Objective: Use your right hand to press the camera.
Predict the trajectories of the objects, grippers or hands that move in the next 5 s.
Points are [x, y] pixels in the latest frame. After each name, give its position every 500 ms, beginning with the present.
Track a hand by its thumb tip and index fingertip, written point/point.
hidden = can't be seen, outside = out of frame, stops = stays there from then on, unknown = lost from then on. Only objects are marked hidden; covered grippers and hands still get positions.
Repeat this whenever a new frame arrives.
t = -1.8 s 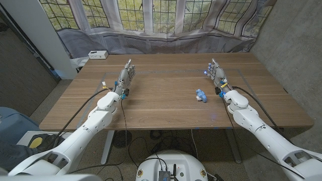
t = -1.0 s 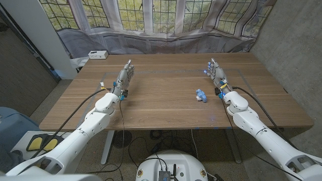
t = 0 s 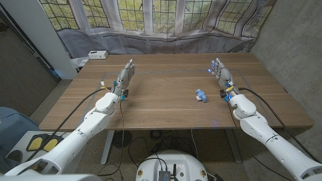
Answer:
right robot hand: [217, 58]/[213, 62] [220, 58]/[215, 61] [221, 58]/[216, 61] [222, 60]/[217, 62] [222, 61]/[217, 63] [222, 64]/[217, 64] [221, 67]/[217, 65] [219, 69]/[216, 67] [216, 73]/[217, 67] [213, 75]/[216, 67] [208, 78]/[215, 66]

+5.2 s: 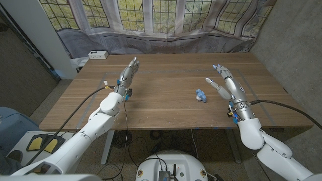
right robot hand: [206, 79]/[214, 66] [203, 80]/[211, 67] [200, 81]/[206, 69] [198, 82]/[203, 70] [196, 82]/[201, 71] [194, 83]/[199, 72] [192, 84]/[197, 73] [191, 85]/[196, 76] [192, 87]/[196, 78] [192, 89]/[196, 80] [191, 90]/[196, 82]

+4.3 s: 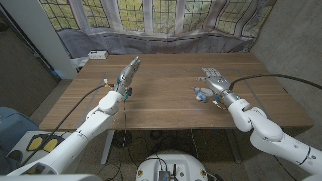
right robot hand: [192, 88]/[196, 79] [192, 89]/[196, 82] [191, 91]/[196, 84] [191, 92]/[196, 86] [192, 93]/[197, 88] stops

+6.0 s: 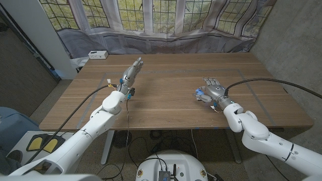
right robot hand: [193, 95]/[199, 89] [193, 96]/[199, 90] [193, 96]/[198, 90] [193, 97]/[198, 90] [193, 96]/[198, 90] [193, 96]/[198, 90] [193, 95]/[198, 90] [192, 95]/[197, 89] [192, 95]/[196, 84] [192, 95]/[197, 79] [192, 93]/[197, 78]

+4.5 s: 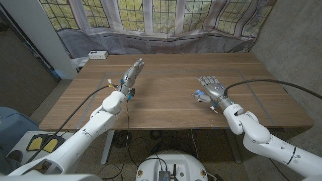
left robot hand: [141, 58]/[143, 62] [142, 58]/[143, 62] [142, 57]/[143, 60] [141, 56]/[143, 59] [141, 55]/[143, 58] [140, 54]/[142, 57] [141, 53]/[143, 56] stops
right robot hand: [192, 95]/[197, 79] [192, 93]/[197, 78] [191, 90]/[198, 75] [191, 84]/[199, 71] [191, 79]/[199, 66] [191, 73]/[200, 62] [192, 68]/[201, 59] [194, 63]/[201, 58] [198, 59]/[202, 58] [202, 56]/[203, 59] [204, 55]/[203, 59]

